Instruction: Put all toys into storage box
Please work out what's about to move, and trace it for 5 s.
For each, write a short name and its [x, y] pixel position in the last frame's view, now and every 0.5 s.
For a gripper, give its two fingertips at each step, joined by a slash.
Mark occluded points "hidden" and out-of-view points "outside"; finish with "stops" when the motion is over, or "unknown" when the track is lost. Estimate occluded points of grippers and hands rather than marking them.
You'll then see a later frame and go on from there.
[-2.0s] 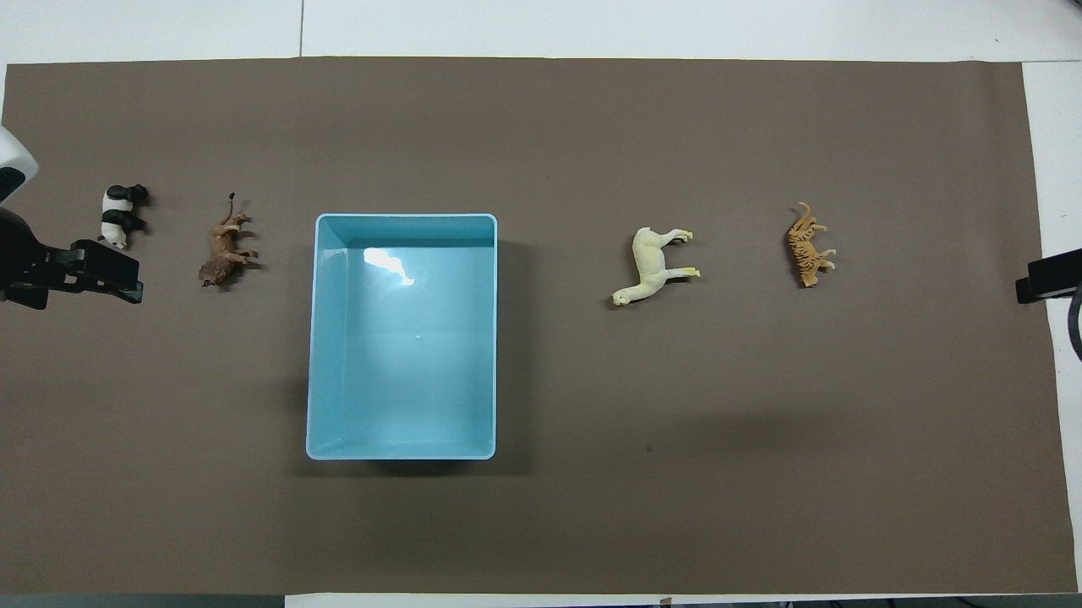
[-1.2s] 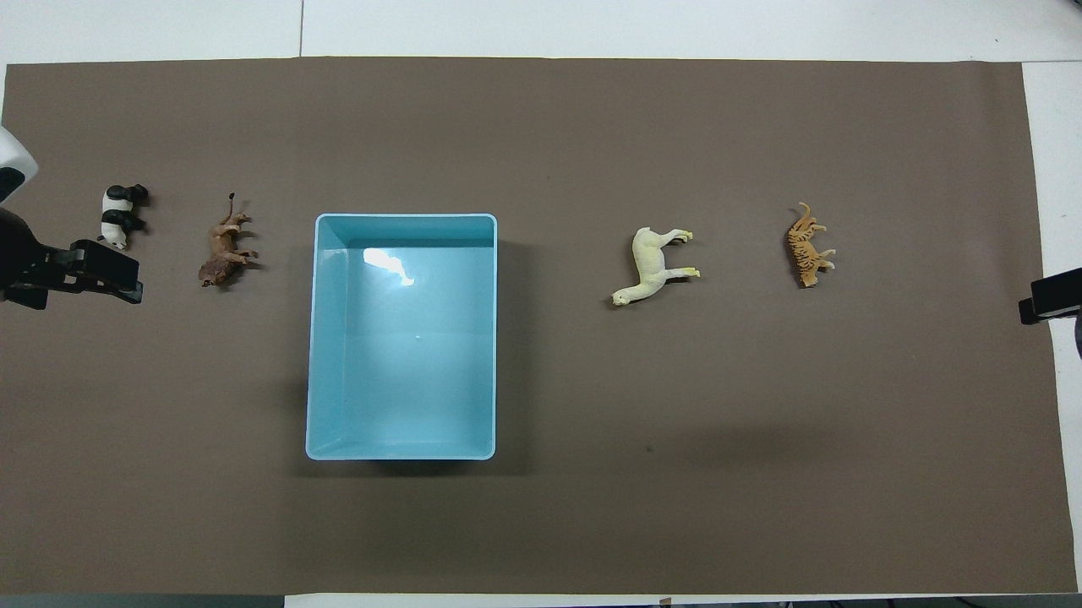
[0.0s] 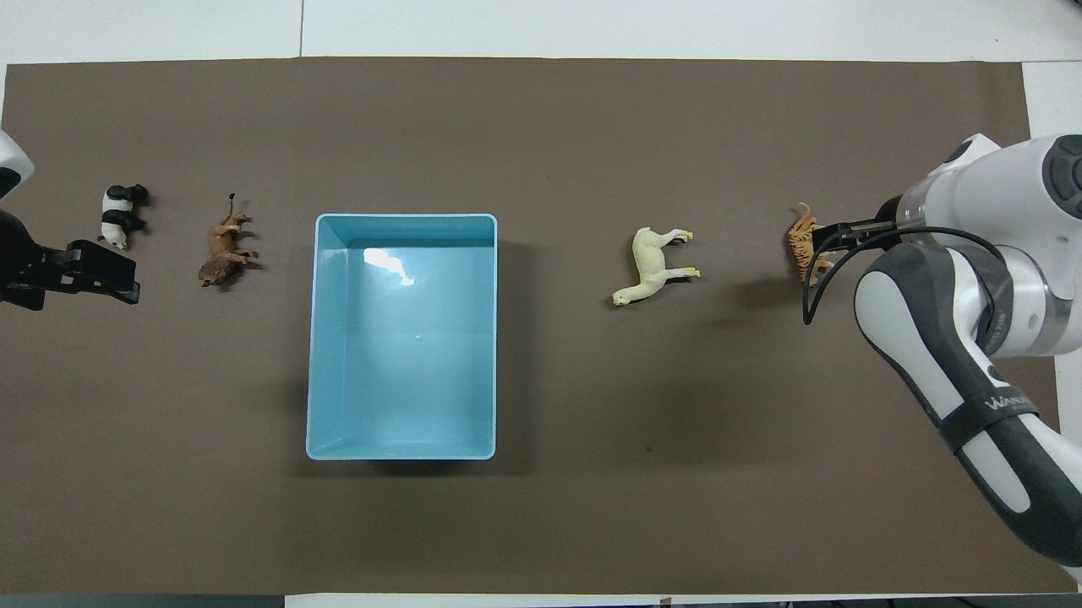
brown toy lion: [225, 250] [225, 250] [225, 250] [225, 250] [225, 250] [224, 248] [248, 252] [329, 285] [389, 329] [416, 348] [416, 348]
orange toy tiger: [808, 248] [808, 248] [808, 248] [809, 247] [817, 241] [845, 231] [900, 235] [889, 258] [835, 268] [657, 322] [431, 410]
robot's left gripper: [125, 294]/[35, 301] [131, 259]/[44, 266] [197, 220]/[129, 228] [222, 229]/[161, 240] [243, 239]/[186, 251] [239, 244]/[211, 251] [223, 224]/[203, 234] [377, 286]/[355, 301] [389, 282]/[336, 321] [238, 243]/[171, 268] [122, 188]/[53, 201]
robot's right gripper: [886, 238]/[821, 243] [863, 226]/[803, 240] [846, 232]/[790, 247] [837, 237]/[787, 250] [819, 238]/[799, 242] [846, 208]/[824, 214] [908, 228]/[882, 233] [886, 250]/[858, 254] [865, 254]/[837, 257] [682, 294]/[652, 290] [425, 402]/[398, 398]

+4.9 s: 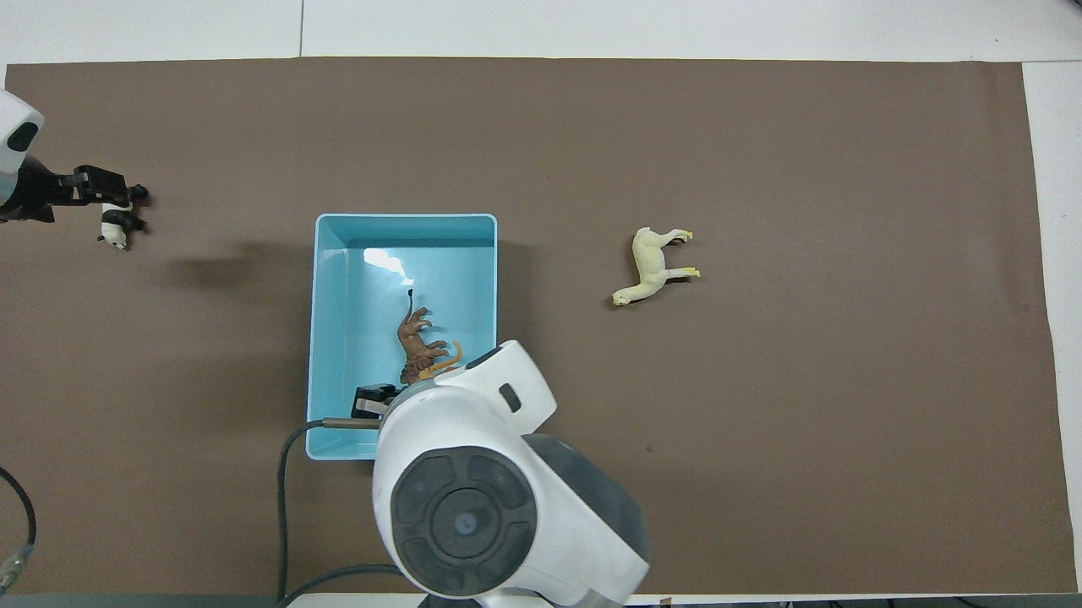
brown toy lion: [416, 348] [417, 348] [425, 350] [428, 355] [428, 355] [428, 355] [430, 362] stops
orange toy tiger: [431, 410] hidden [362, 365] stops
toy panda: [120, 216] [120, 216] [120, 217] [131, 223] [177, 234] [223, 244] [383, 297] [443, 298] [446, 294] hidden hidden
cream toy horse: [654, 265] [654, 265] [654, 265] [654, 265] [654, 265] [654, 265] [654, 265] [658, 264] [640, 248] [411, 274] [402, 282]
robot's left gripper: [114, 200]/[43, 215] [126, 171]/[61, 179] [143, 188]/[82, 193] [135, 193]/[104, 196] [150, 195]/[120, 202] [236, 217]/[206, 236] [391, 276]/[349, 307] [295, 244]/[232, 285] [168, 280]/[82, 290] [178, 302]/[91, 302] [175, 290]/[88, 290]
robot's right gripper: [445, 394]/[417, 389] [408, 377]/[383, 375] [443, 366]/[377, 356] [606, 268]/[531, 259] [697, 235]/[631, 243] [689, 240]/[630, 256] [680, 240]/[625, 257] [664, 244]/[637, 253] [659, 227]/[628, 233] [450, 258]/[410, 252] [426, 279]/[367, 260]

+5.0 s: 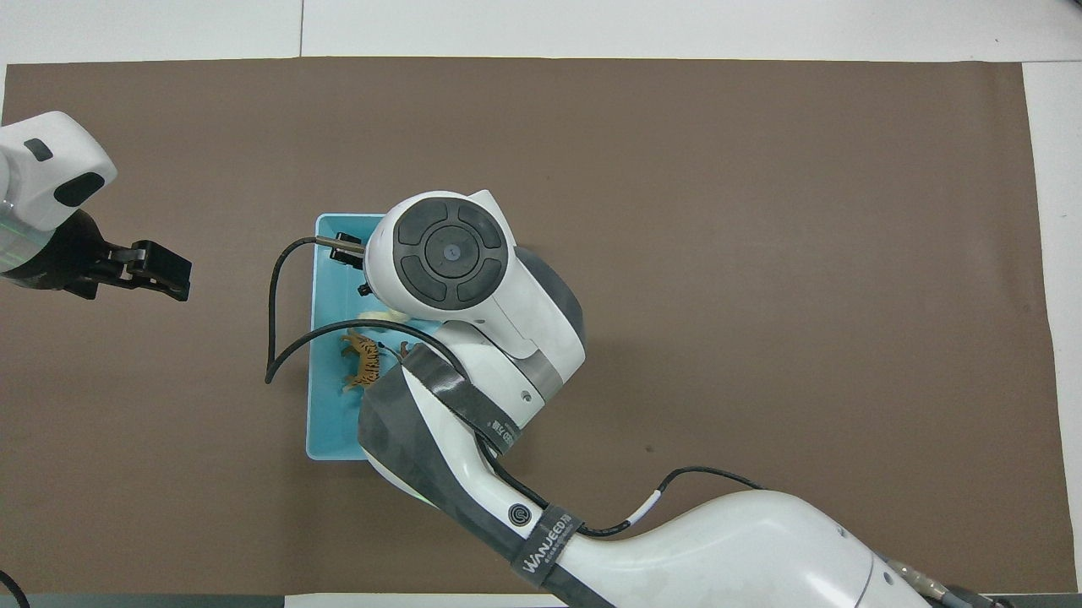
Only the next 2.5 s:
robot's left gripper: [176, 292]/[89, 291] [173, 284]/[86, 283] [156, 273]/[66, 272] stops
robot's right gripper: [424, 277]/[369, 260] [475, 249]/[400, 217] [793, 129]/[705, 127] [1002, 182]/[906, 191] outside/[1033, 285] outside/[1018, 284]

